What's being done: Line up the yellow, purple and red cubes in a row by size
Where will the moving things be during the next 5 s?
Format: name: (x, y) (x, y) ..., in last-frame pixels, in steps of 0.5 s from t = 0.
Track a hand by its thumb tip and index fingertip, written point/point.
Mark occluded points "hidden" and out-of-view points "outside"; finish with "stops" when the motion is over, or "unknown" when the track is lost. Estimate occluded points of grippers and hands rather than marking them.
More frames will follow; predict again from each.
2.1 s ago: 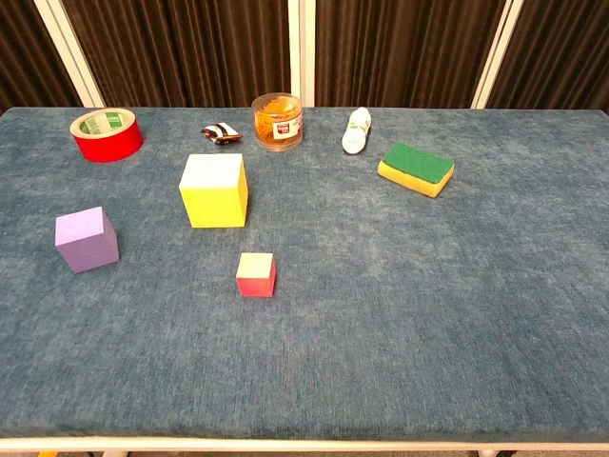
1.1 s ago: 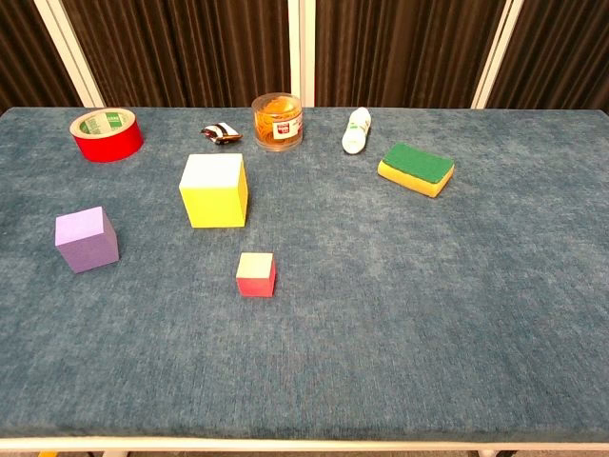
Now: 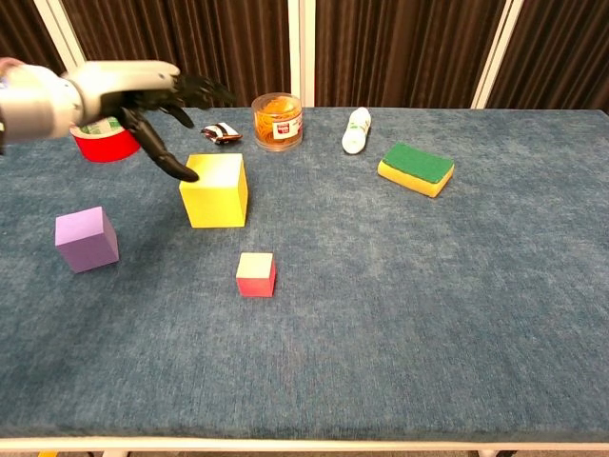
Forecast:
large yellow cube: (214, 190) (214, 190) (223, 186) (292, 171) (317, 182) (314, 189) stops
purple cube: (87, 239) (87, 239) (87, 239) (87, 239) (87, 239) (87, 239) (87, 239) (87, 239) (131, 212) (217, 196) (290, 216)
left robot hand: (196, 178)/(234, 98) (223, 214)/(256, 146) (231, 202)/(248, 152) (302, 189)/(319, 136) (324, 201)/(347, 149) (251, 193)/(285, 117) (130, 221)/(169, 141) (91, 254)/(125, 189) (127, 230)/(151, 178) (210, 215)/(233, 163) (282, 236)/(312, 186)

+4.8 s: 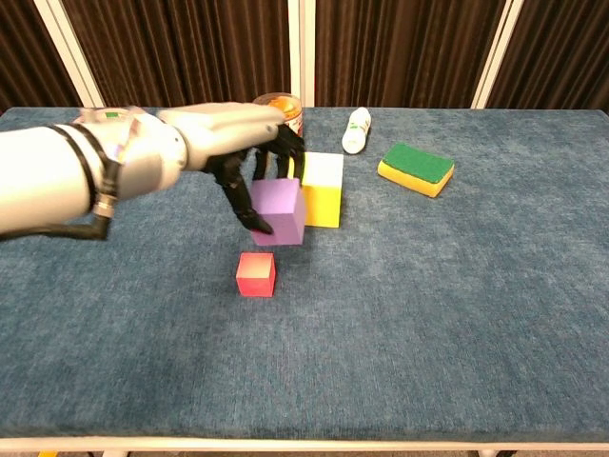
purple cube: (278, 211) (307, 222) (321, 248) (321, 248) (321, 248) (321, 248) (321, 248) (320, 246) (319, 236) (317, 227) (316, 221)
left robot hand: (270, 231)/(300, 181) (301, 243)/(330, 194) (312, 250)/(346, 200) (231, 159)/(269, 88) outside outside outside outside outside outside outside
right robot hand: outside outside outside outside (513, 202)/(400, 108) (452, 221)/(348, 160) (380, 243)/(293, 222) (354, 246)/(291, 236) (342, 234)/(297, 229) (339, 225)/(295, 220) (336, 218)/(285, 210)

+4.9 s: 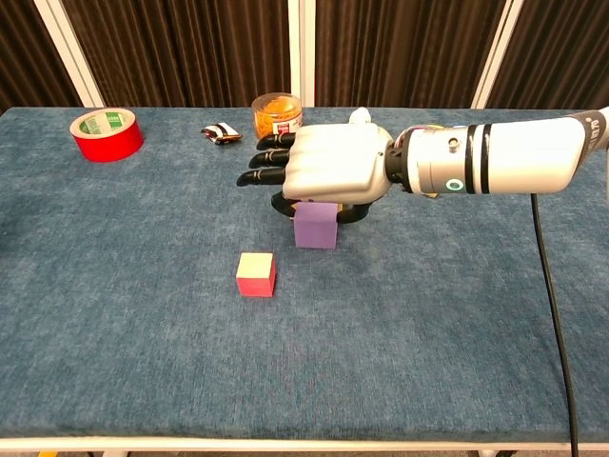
small red cube: (256, 274) (256, 274) (256, 274) (256, 274) (256, 274) (262, 265) (291, 250) (309, 245) stops
right robot hand: (338, 218)/(294, 214) (331, 217)/(249, 195) (315, 240)/(215, 210) (292, 276)/(207, 257) (279, 277)/(226, 269) (280, 268)/(244, 263) (307, 253)/(273, 248) (325, 248)/(292, 244) (326, 247)/(294, 244) (328, 247)/(291, 242) (334, 237)/(275, 222)

